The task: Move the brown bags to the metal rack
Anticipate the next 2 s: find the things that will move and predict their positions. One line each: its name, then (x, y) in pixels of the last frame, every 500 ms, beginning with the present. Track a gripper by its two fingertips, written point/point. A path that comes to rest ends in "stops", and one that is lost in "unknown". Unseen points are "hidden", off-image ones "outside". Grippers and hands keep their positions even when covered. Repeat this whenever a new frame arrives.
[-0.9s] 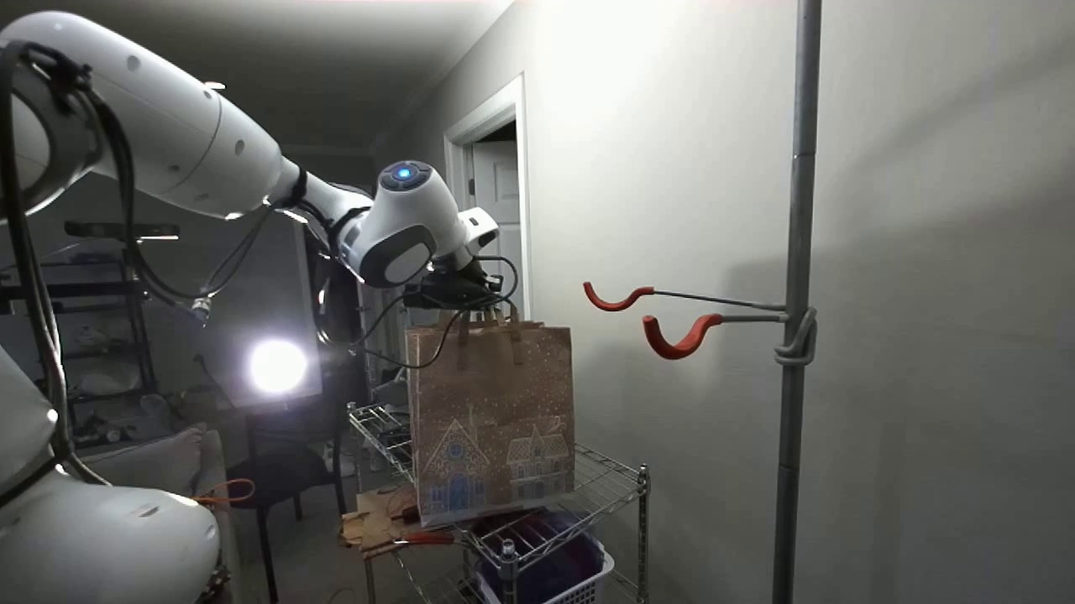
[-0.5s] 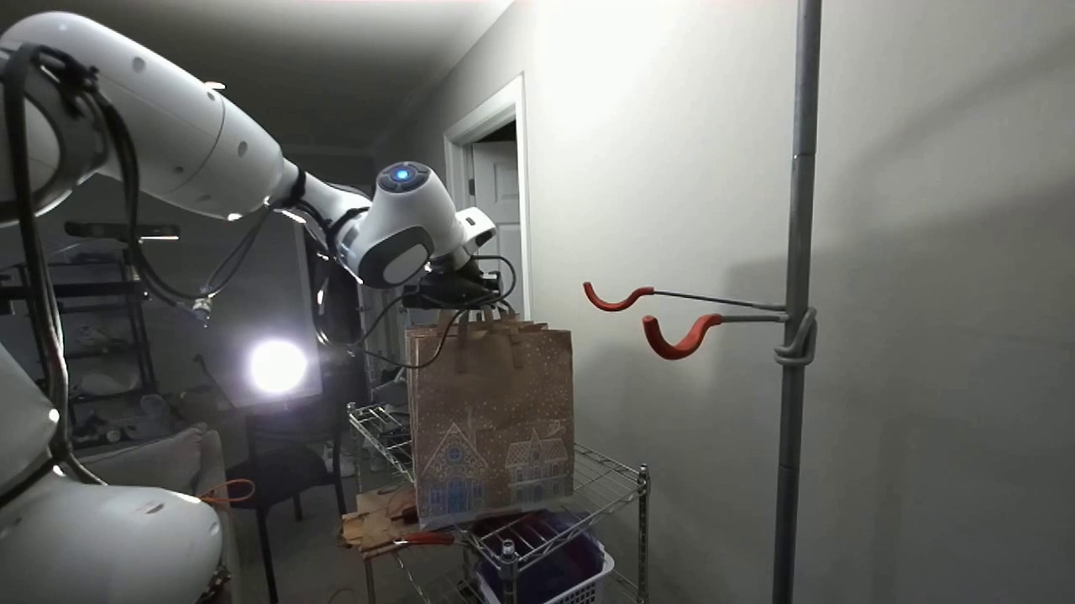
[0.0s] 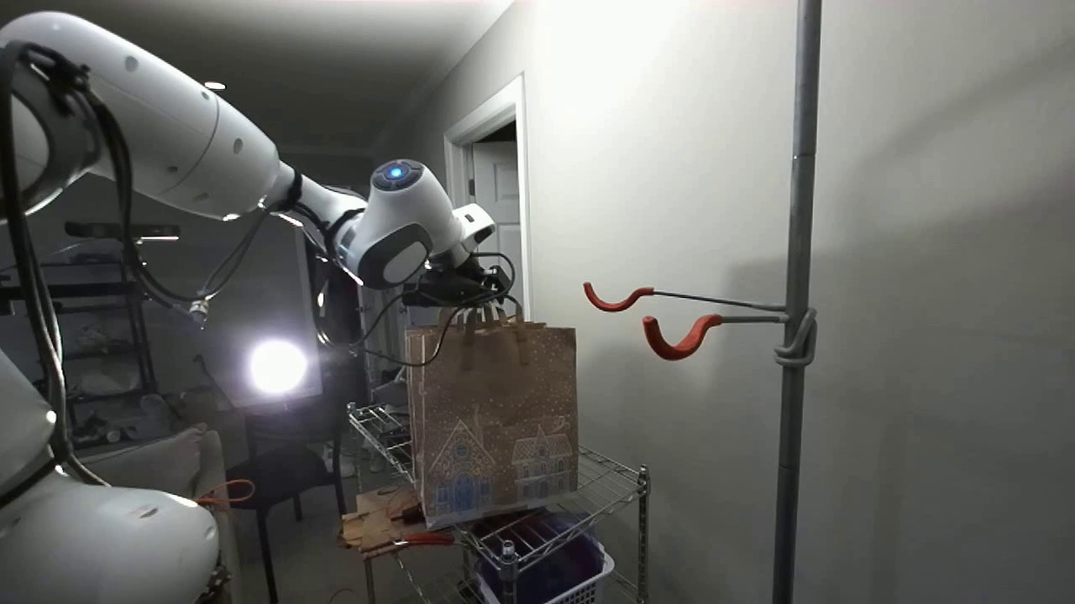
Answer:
gripper: (499, 300)/(459, 299) (498, 322)/(460, 318) (500, 300)/(464, 298) (485, 277)/(451, 271) (480, 268)/(449, 258)

